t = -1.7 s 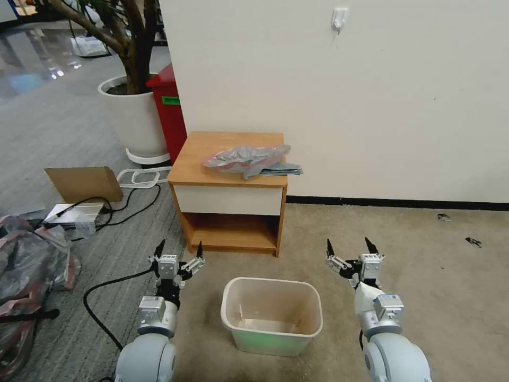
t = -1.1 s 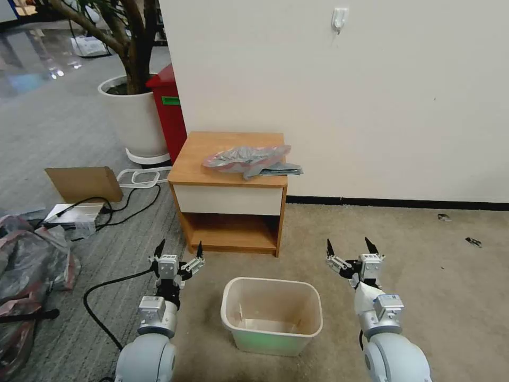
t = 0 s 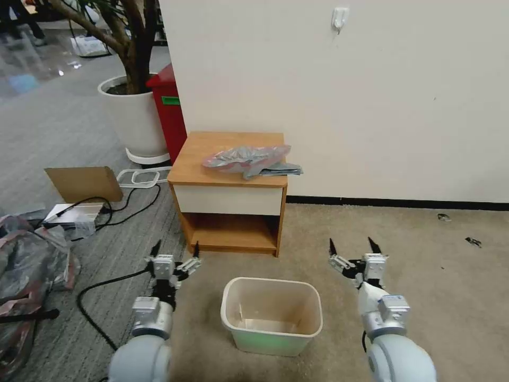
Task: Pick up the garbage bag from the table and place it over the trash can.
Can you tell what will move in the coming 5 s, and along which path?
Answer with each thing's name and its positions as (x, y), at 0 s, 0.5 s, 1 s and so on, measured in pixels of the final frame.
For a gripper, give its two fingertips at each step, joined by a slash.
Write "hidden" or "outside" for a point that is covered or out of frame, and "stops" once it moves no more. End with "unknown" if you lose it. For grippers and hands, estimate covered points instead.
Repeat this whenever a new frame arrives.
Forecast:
gray garbage bag: (252, 161) (252, 161) (252, 161) (252, 161) (252, 161) (252, 160) (249, 163) (241, 201) (226, 283) (232, 299) (239, 301)
robot's left gripper: (162, 242)/(198, 243) (128, 241)/(171, 241) (122, 251)/(167, 252) (117, 256)/(162, 257) (108, 258)/(155, 258) (102, 259)/(149, 258) (101, 258)/(149, 258) (98, 255)/(147, 255) (100, 249)/(148, 249) (102, 242)/(151, 242) (106, 238)/(153, 239)
robot's right gripper: (368, 239)/(330, 240) (403, 239)/(358, 233) (371, 235)/(339, 223) (318, 201)/(309, 179) (302, 185)/(298, 162) (299, 177)/(296, 163) (297, 168)/(297, 167) (289, 180)/(289, 179) (272, 251)/(272, 251) (291, 281)/(291, 281) (306, 294)/(297, 285)

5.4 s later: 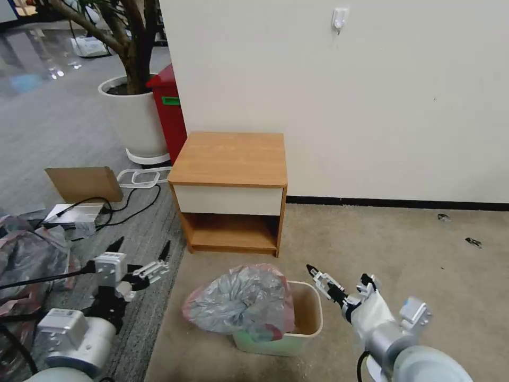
gray garbage bag: (245, 302) (246, 302) (249, 301) (251, 301) (253, 301) (255, 301) (257, 300) (258, 290) (257, 283) stops
light green trash can: (271, 315) (271, 315) (271, 315) (271, 315) (271, 316) (271, 316) (274, 313) (276, 303) (278, 295) stops
robot's left gripper: (122, 240)/(168, 243) (189, 261)/(227, 273) (212, 290)/(242, 297) (206, 296)/(230, 299) (211, 293)/(233, 296) (217, 295)/(235, 298) (231, 292)/(233, 292) (233, 281)/(235, 281) (233, 276)/(236, 276) stops
robot's right gripper: (327, 286)/(308, 268) (339, 283)/(315, 261) (343, 284)/(319, 262) (345, 286)/(321, 265) (345, 288)/(321, 266) (347, 289)/(323, 267) (315, 296)/(288, 282) (302, 295)/(273, 285) (288, 283)/(267, 274) (281, 277)/(275, 275) (287, 267)/(287, 267)

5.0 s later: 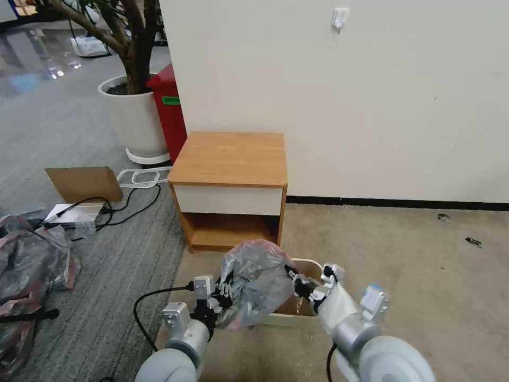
gray garbage bag: (254, 281) (260, 276) (262, 270) (243, 254) (222, 237) (221, 234) (221, 236) (220, 237) (220, 231) (221, 229) (226, 233)
light green trash can: (277, 291) (278, 292) (276, 287) (254, 265) (232, 245) (231, 242) (231, 242) (230, 241) (223, 237) (223, 236) (227, 241)
robot's left gripper: (229, 274)/(232, 274) (230, 275)/(233, 275) (231, 274)/(234, 273) (202, 249)/(205, 249) (179, 230)/(182, 229) (180, 224)/(183, 224) (179, 224)/(182, 224) (179, 223)/(182, 223) (171, 229)/(174, 228) (171, 235)/(173, 233) (175, 238)/(177, 237)
robot's right gripper: (287, 267)/(287, 267) (303, 244)/(303, 244) (312, 241)/(310, 241) (308, 250)/(290, 245) (268, 261)/(240, 252) (250, 263)/(223, 250) (242, 260)/(230, 255) (237, 258)/(237, 258) (254, 249)/(254, 249) (280, 236)/(280, 235) (293, 228)/(288, 226)

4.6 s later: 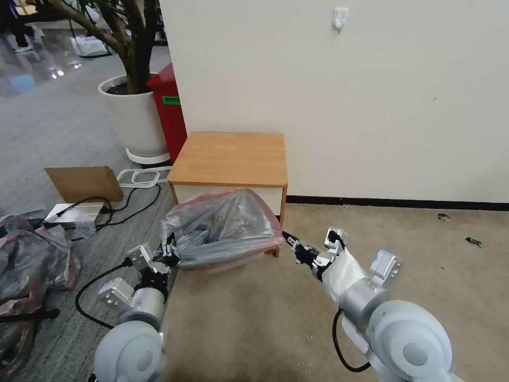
gray garbage bag: (222, 228) (227, 235) (233, 241) (238, 244) (243, 243) (249, 244) (253, 245) (253, 245) (251, 246) (248, 246) (244, 246)
light green trash can: (223, 236) (229, 242) (234, 249) (239, 252) (244, 253) (249, 253) (253, 251) (254, 251) (252, 250) (250, 250) (245, 250)
robot's left gripper: (171, 236)/(173, 235) (182, 244)/(184, 243) (190, 249)/(192, 248) (192, 249)/(194, 247) (196, 247)/(198, 246) (202, 248)/(204, 247) (208, 241)/(211, 240) (207, 239)/(209, 238) (204, 237)/(206, 236) stops
robot's right gripper: (284, 234)/(284, 234) (303, 210)/(292, 208) (295, 213)/(268, 213) (284, 213)/(270, 213) (279, 209)/(278, 209) (291, 206)/(291, 206) (301, 221)/(301, 221) (302, 226)/(302, 226) (300, 220)/(300, 220) (301, 224)/(300, 224) (304, 223)/(301, 223)

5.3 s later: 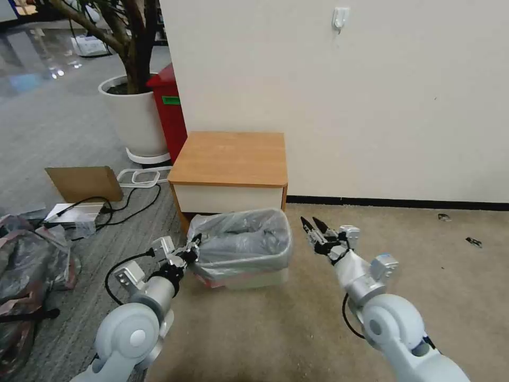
gray garbage bag: (241, 247) (241, 251) (239, 252) (239, 249) (240, 246) (243, 245) (248, 244) (252, 243) (253, 244) (252, 244) (245, 243)
light green trash can: (242, 250) (243, 253) (242, 254) (242, 252) (245, 249) (250, 249) (254, 250) (258, 251) (259, 251) (257, 250) (251, 249)
robot's left gripper: (198, 237)/(200, 236) (198, 238)/(201, 238) (200, 234)/(203, 234) (204, 225)/(207, 225) (206, 219)/(209, 219) (210, 217)/(213, 218) (216, 216)/(219, 217) (219, 217)/(222, 218) (220, 217)/(223, 218) (220, 218)/(223, 219) (209, 222)/(211, 223)
robot's right gripper: (316, 219)/(304, 219) (312, 192)/(282, 200) (242, 210)/(230, 225) (225, 236)/(225, 236) (231, 238)/(231, 238) (231, 236)/(231, 237) (233, 236)/(233, 236) (235, 237)/(235, 237) (236, 240)/(236, 240) (238, 241)/(238, 241) (234, 243)/(234, 243)

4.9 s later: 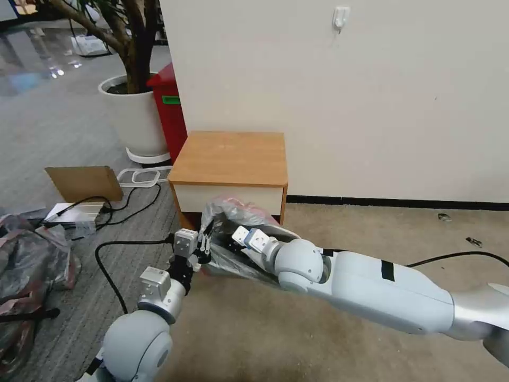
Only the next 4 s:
gray garbage bag: (246, 243) (244, 246) (246, 256) (263, 286) (271, 304) (267, 304) stops
light green trash can: (251, 248) (251, 250) (250, 262) (266, 293) (273, 312) stops
robot's left gripper: (209, 221)/(212, 221) (208, 232)/(210, 232) (209, 249)/(211, 248) (222, 278)/(225, 277) (229, 292)/(233, 291) (206, 287)/(229, 286) (151, 251)/(191, 252) (131, 263)/(176, 270) (131, 263)/(176, 270)
robot's right gripper: (234, 242)/(234, 242) (237, 243)/(237, 243) (253, 236)/(252, 237) (329, 222)/(314, 225) (380, 229)/(341, 228) (376, 234)/(336, 232) (369, 246)/(330, 244) (382, 253)/(342, 250) (384, 254)/(343, 251)

